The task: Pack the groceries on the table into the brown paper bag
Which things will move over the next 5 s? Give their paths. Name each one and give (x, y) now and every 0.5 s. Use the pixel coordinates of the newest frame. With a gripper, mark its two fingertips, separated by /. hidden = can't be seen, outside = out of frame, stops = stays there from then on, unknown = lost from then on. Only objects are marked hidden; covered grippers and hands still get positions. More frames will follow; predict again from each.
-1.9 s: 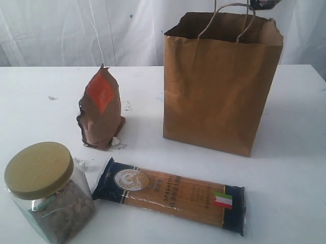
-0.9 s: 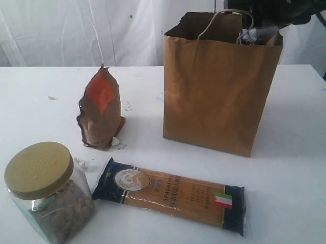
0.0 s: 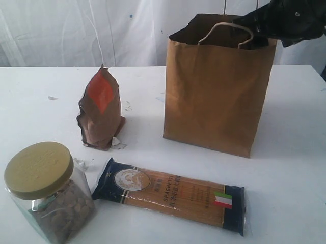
robot's right gripper: (249, 50)/(282, 45) (264, 13)/(279, 10) outside outside outside outside outside outside outside stops

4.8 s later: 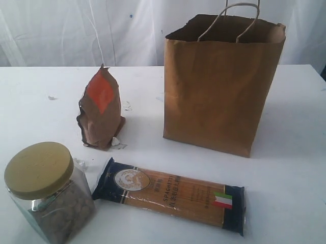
brown pouch with orange label: (100, 109) (100, 109) (100, 109) (100, 109) (100, 109) (100, 109) (100, 109) (101, 109) (101, 110) (97, 109) (95, 93)
robot's left gripper: outside outside outside outside (22, 29)/(24, 30) (50, 50)/(52, 50) (70, 57)/(83, 62) (77, 62)/(105, 74) (89, 56)/(115, 59) (76, 82)/(100, 89) (77, 78)/(91, 81)

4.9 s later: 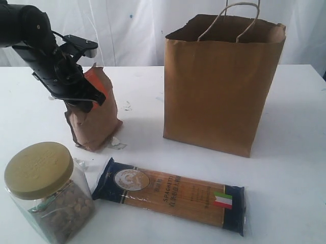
brown pouch with orange label: (94, 110) (102, 25) (222, 5) (235, 3) (235, 11) (234, 20) hidden hidden hidden hidden hidden
robot's left gripper: (80, 85)/(93, 88) outside outside outside outside outside outside outside outside outside outside

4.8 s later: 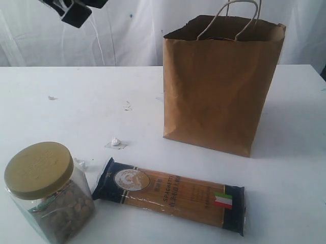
clear nut jar with gold lid: (50, 192) (50, 192) (50, 192) (50, 192) (50, 192) (56, 186) (59, 174) (60, 169) stops
robot's left gripper: outside outside (5, 62)/(7, 62) outside outside (20, 190)/(22, 190) (8, 151)/(11, 151) outside outside outside outside/(8, 199)

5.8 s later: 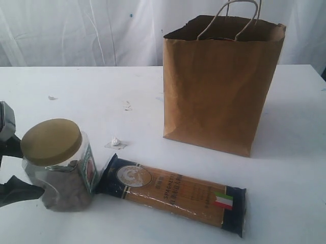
clear nut jar with gold lid: (60, 165) (68, 169) (72, 171) (76, 169) (77, 168) (82, 165) (92, 163) (93, 159) (82, 131) (85, 79) (115, 14)
spaghetti packet: (172, 194) (174, 194) (179, 194) (183, 193) (184, 193) (185, 193) (189, 193) stops
robot's left gripper: (11, 155)/(27, 191) (35, 159)/(43, 194) (47, 165)/(55, 202) (51, 164)/(60, 197) (51, 163)/(61, 197) (56, 164)/(66, 196) (58, 165)/(73, 190) (51, 142)/(70, 165) (28, 103)/(56, 129) (15, 49)/(50, 76) outside

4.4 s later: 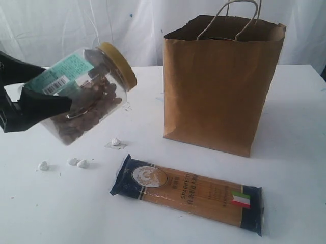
clear nut jar with gold lid: (79, 92) (109, 27) (175, 1) (196, 2) (224, 7) (240, 10) (240, 11) (240, 12) (240, 17) (240, 24) hidden
robot's left gripper: (17, 68)/(51, 92) outside outside outside outside outside outside outside outside outside/(215, 5) outside/(220, 6)

